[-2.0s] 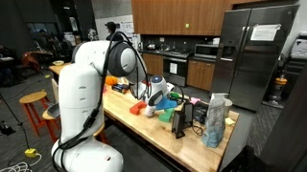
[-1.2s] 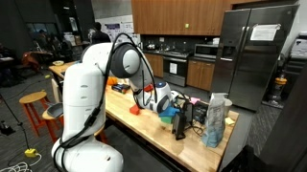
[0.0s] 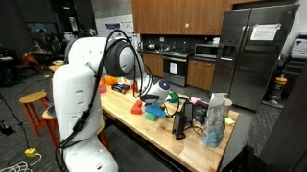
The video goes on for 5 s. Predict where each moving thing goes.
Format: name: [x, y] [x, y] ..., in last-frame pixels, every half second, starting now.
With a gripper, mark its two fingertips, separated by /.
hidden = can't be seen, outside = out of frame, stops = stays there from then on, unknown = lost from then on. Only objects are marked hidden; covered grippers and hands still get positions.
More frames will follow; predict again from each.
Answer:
red foam arch block: [138, 107] [136, 107] [133, 106] stops
green foam arch block: [153, 114] [147, 112] [144, 110] stops
white cup: [146, 107] [144, 106] hidden hidden hidden hidden hidden [140, 103] stops
gripper: [158, 113]/[148, 109] [154, 112]/[144, 107] [147, 107]/[137, 102] [143, 105]/[134, 101] [147, 99]/[137, 97] [143, 97]/[132, 98] [139, 102]/[129, 106] [136, 100]/[127, 105] [128, 99]/[118, 103] [123, 107]/[113, 108] [121, 108]/[112, 106]

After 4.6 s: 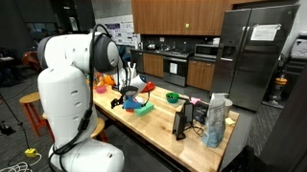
red foam arch block: [131, 105] [131, 105] [132, 105] [135, 104] [139, 103] [141, 103] [143, 103] stops
green foam arch block: [144, 109] [144, 109] [144, 109] [147, 109] [151, 108] [153, 108] [155, 107] stops
white cup: [140, 102] [140, 102] [140, 102] [143, 101] [147, 100] [150, 100] [151, 100] [152, 100] [152, 100] [152, 100] hidden
gripper: [122, 108]/[112, 108] [121, 107]/[112, 105] [124, 106]/[114, 104] [128, 106]/[119, 106] [134, 106]/[124, 107] [137, 106]/[127, 107] [139, 106]/[128, 107] [138, 92]/[127, 91] [149, 91]/[138, 89] [159, 105]/[149, 103] [164, 111]/[155, 109]

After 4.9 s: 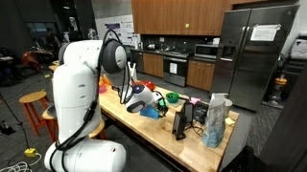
green foam arch block: [156, 107] [156, 107] [155, 107] [155, 107] [156, 107] [159, 108] [165, 110] [169, 111] stops
gripper: [166, 112]/[156, 110] [158, 109]/[149, 106] [147, 102]/[138, 97] [147, 104]/[138, 100] [147, 107]/[138, 102] [150, 108]/[140, 105] [158, 110]/[148, 109] [161, 111]/[151, 111] [152, 101]/[141, 99] [139, 94]/[128, 91] [133, 100]/[123, 97]

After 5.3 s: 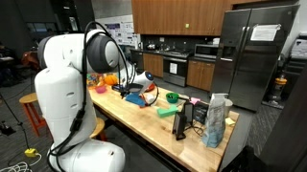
red foam arch block: [141, 101] [141, 101] [142, 101] [142, 101] [143, 102] [145, 103] [152, 108] [156, 114] [158, 118] [159, 122] [160, 125]
green foam arch block: [167, 111] [167, 111] [167, 111] [167, 111] [167, 111] [167, 111] [168, 111] [171, 114] [170, 116] [169, 117] [169, 118]
white cup: [151, 100] [151, 100] [151, 100] [151, 100] [151, 99] [153, 100] [158, 101] stops
gripper: [132, 102]/[122, 98] [132, 101]/[123, 98] [137, 101]/[127, 99] [139, 99]/[129, 98] [140, 102]/[130, 102] [143, 104]/[133, 106] [153, 108]/[142, 111] [158, 114]/[147, 118] [158, 119]/[146, 122] [159, 123]/[147, 125] [160, 126]/[148, 127]

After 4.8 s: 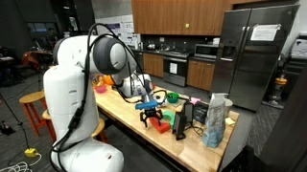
gripper: [160, 126]/[148, 127] [160, 126]/[148, 127] [162, 125]/[151, 127] [164, 124]/[153, 126] [164, 124]/[153, 125] [159, 118]/[148, 117] [159, 113]/[147, 112] [152, 116]/[141, 113] [151, 120]/[140, 116] [153, 125]/[141, 122] [160, 127]/[148, 126]

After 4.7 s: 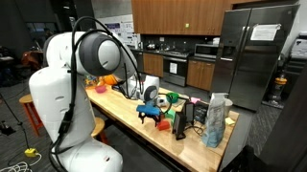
gripper: [156, 126]/[144, 123] [161, 127]/[149, 126] [160, 128]/[148, 127] [151, 123]/[140, 119] [150, 121]/[139, 117] [154, 119]/[143, 115] [156, 117]/[145, 115] [158, 117]/[148, 115] [155, 117]/[144, 115] [153, 109]/[142, 106] [157, 99]/[145, 97]

